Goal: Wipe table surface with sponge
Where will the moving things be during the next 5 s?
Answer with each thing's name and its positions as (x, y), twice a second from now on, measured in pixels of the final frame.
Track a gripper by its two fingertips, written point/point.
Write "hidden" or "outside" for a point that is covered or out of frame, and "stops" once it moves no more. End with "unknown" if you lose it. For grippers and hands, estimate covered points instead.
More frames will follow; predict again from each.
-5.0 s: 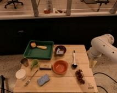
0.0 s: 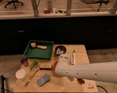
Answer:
robot's right gripper: (72, 80)/(64, 67) (70, 82)/(61, 70) (67, 84)/(59, 73) (63, 81)/(59, 76) (60, 78)/(59, 78) (59, 79)/(57, 76) (58, 81)/(50, 72) (56, 83)/(47, 73) (54, 83)/(44, 74) (51, 84)/(41, 75) (50, 85)/(41, 75)

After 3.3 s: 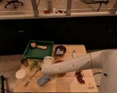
blue sponge: (44, 80) (44, 80) (44, 80) (44, 80) (44, 80) (44, 80) (46, 79) (50, 79) (50, 79) (48, 80) (47, 83)
robot's right gripper: (57, 82)/(48, 73) (55, 83)/(45, 74) (52, 84)/(43, 74) (50, 85)/(41, 75) (49, 85)/(41, 75) (49, 82)/(44, 77) (50, 78)/(49, 77) (53, 77)/(53, 76) (53, 77)/(52, 77) (50, 78)/(50, 78) (47, 80)/(46, 80)

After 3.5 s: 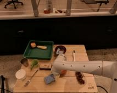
blue sponge: (50, 79) (50, 79) (48, 80) (47, 83) (49, 84) (50, 82) (47, 83) (46, 86) (50, 83) (48, 81) (45, 83)
robot's right gripper: (53, 77)/(53, 76) (53, 77)/(52, 77) (50, 78)/(50, 78) (47, 80)/(46, 80) (50, 81)/(49, 81) (52, 79)/(52, 79) (47, 79)/(46, 79) (46, 83)/(46, 83) (51, 82)/(50, 82) (49, 78)/(48, 78) (44, 80)/(43, 80)

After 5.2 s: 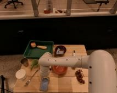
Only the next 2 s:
blue sponge: (44, 84) (45, 83) (47, 81) (45, 81) (47, 84)
robot's right gripper: (44, 82)/(43, 82) (49, 82)/(48, 82) (49, 78)/(48, 78) (44, 79)/(43, 79) (44, 83)/(43, 83)

